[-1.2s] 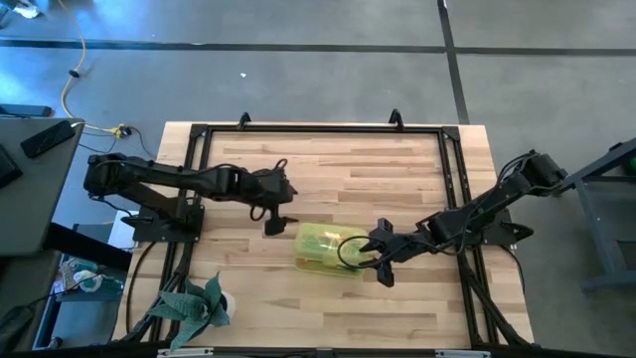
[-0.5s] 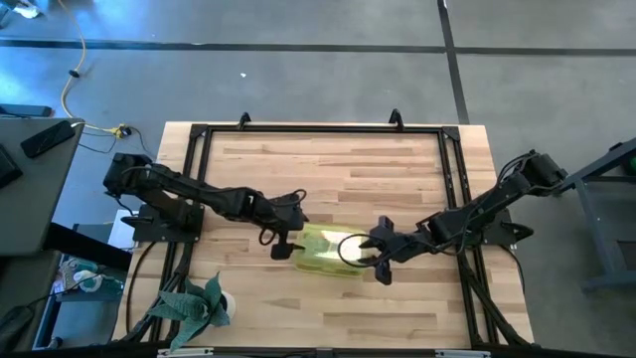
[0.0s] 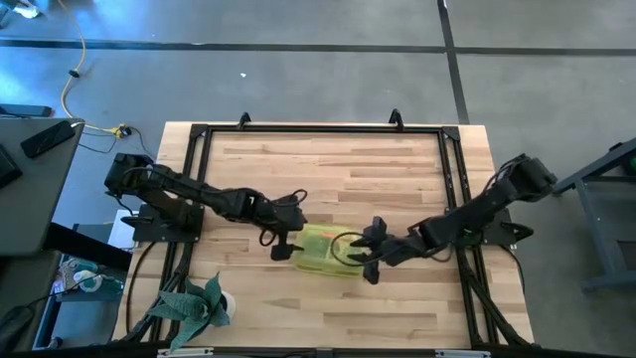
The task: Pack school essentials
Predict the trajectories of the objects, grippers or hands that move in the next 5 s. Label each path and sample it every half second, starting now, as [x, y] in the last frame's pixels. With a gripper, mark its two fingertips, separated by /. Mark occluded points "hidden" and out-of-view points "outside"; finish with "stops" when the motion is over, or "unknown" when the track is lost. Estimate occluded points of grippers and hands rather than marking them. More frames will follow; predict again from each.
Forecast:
robot's left gripper: [307, 224]/[304, 250] [303, 236]/[298, 262] [305, 244]/[299, 270] [308, 249]/[301, 274] [308, 246]/[301, 271] [308, 244]/[301, 269] [304, 241]/[297, 267] [297, 232]/[288, 260] [271, 218]/[261, 247] [259, 218]/[249, 244] [250, 206]/[241, 234]
robot's right gripper: [348, 255]/[350, 245] [345, 253]/[345, 252] [348, 245]/[348, 245] [350, 239]/[350, 239] [350, 236]/[350, 236] [350, 236]/[350, 236] [348, 235]/[348, 235] [350, 225]/[350, 225] [365, 224]/[365, 224] [373, 224]/[373, 224] [390, 218]/[390, 218]

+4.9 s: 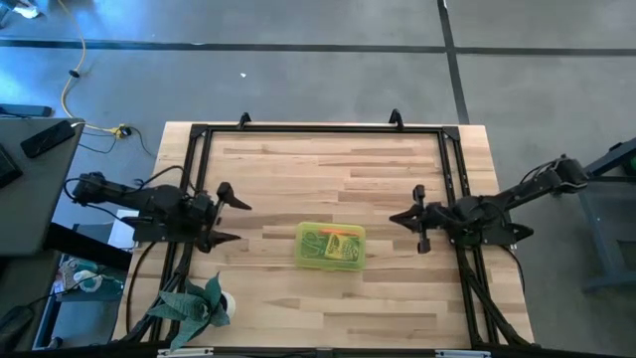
robot's left gripper: [252, 211]/[241, 238] [249, 203]/[242, 230] [252, 200]/[248, 226] stops
robot's right gripper: [389, 218]/[389, 218] [391, 215]/[391, 215] [390, 207]/[390, 207] [390, 211]/[390, 211] [390, 211]/[390, 211] [390, 211]/[390, 211] [390, 211]/[390, 211] [390, 211]/[390, 211] [390, 211]/[390, 211] [390, 211]/[390, 211] [391, 205]/[391, 205]

